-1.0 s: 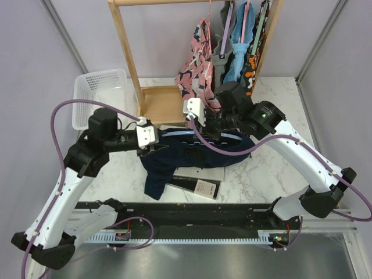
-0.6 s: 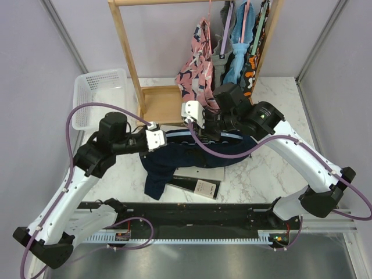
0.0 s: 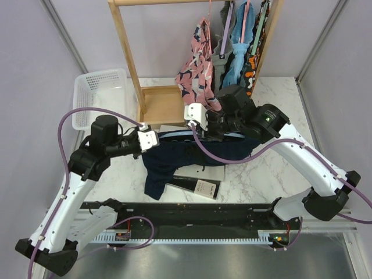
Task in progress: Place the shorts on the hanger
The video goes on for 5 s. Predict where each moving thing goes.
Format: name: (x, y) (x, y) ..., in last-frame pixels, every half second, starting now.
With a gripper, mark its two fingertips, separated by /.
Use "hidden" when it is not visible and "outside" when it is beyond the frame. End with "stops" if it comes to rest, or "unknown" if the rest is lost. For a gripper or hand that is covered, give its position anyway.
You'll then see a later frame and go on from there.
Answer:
navy blue shorts: (190, 155) (192, 149) (191, 147) (189, 149) (187, 153) (187, 156) (186, 150) (183, 131) (181, 95) (185, 88) (184, 84)
light blue hanger: (202, 134) (204, 126) (202, 119) (198, 121) (193, 126) (191, 130) (190, 122) (183, 97) (182, 48) (184, 31) (179, 28)
robot's left gripper: (159, 140)/(159, 142) (152, 134)/(154, 139) (159, 111)/(164, 128) (176, 106)/(178, 116) (180, 115)/(180, 116) (178, 117)/(178, 117) (181, 114)/(181, 114) (153, 80)/(171, 104) (124, 79)/(151, 100) (125, 90)/(150, 111) (129, 94)/(153, 115)
robot's right gripper: (198, 133)/(198, 133) (201, 129)/(201, 129) (198, 120)/(198, 120) (190, 120)/(190, 120) (181, 137)/(188, 121) (200, 142)/(205, 133) (198, 144)/(198, 144) (191, 113)/(191, 113) (180, 62)/(180, 62) (176, 42)/(176, 42) (170, 37)/(170, 37)

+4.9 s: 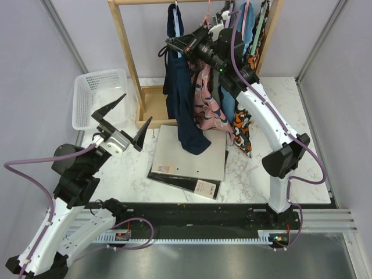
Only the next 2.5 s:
light blue hanger: (177, 30) (185, 22) (183, 24) stops
robot's left gripper: (129, 94)/(152, 115) (128, 96)/(152, 118) (132, 96)/(155, 116) (136, 106)/(156, 122) (140, 128)/(157, 142) (119, 140)/(139, 149)
robot's right gripper: (169, 41)/(169, 41) (174, 29)/(174, 29) (170, 24)/(176, 38) (186, 38)/(195, 49) (218, 99)/(236, 90) (255, 137)/(277, 131)

